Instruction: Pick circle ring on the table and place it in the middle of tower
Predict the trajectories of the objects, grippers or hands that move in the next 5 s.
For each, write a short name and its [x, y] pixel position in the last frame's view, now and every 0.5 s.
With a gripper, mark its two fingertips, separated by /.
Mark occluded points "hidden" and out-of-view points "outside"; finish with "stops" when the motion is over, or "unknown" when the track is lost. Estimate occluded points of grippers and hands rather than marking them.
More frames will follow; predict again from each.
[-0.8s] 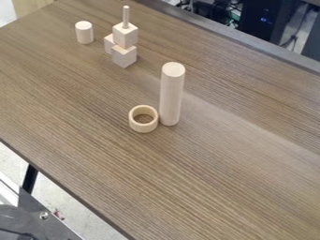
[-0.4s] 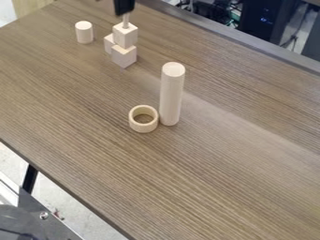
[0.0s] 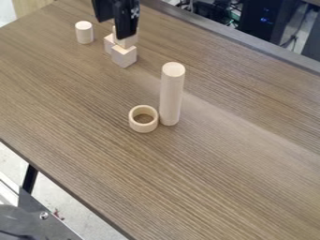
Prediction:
wooden ring: [143, 119] [143, 119] [143, 119] [143, 119] [143, 119] [143, 119] [143, 119] [144, 119] [141, 97] [140, 53] [154, 36]
black robot gripper: [106, 20]/[127, 37] [110, 48]/[130, 69] [114, 76]/[132, 101] [119, 90]/[139, 115] [124, 100]/[144, 126] [127, 104]/[148, 130] [130, 109]/[151, 135] [134, 109]/[155, 132] [132, 89]/[152, 109] [129, 44]/[154, 67] [143, 28]/[169, 50]

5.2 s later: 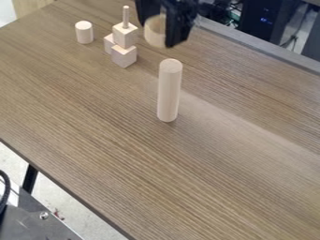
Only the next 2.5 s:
wooden ring: [160, 31] [169, 53] [171, 54] [171, 53] [170, 57] [170, 61]
black robot gripper: [150, 24]/[176, 45] [159, 46]/[184, 65] [161, 47]/[186, 66] [160, 46]/[185, 65] [159, 50]/[184, 69] [159, 53]/[185, 73]

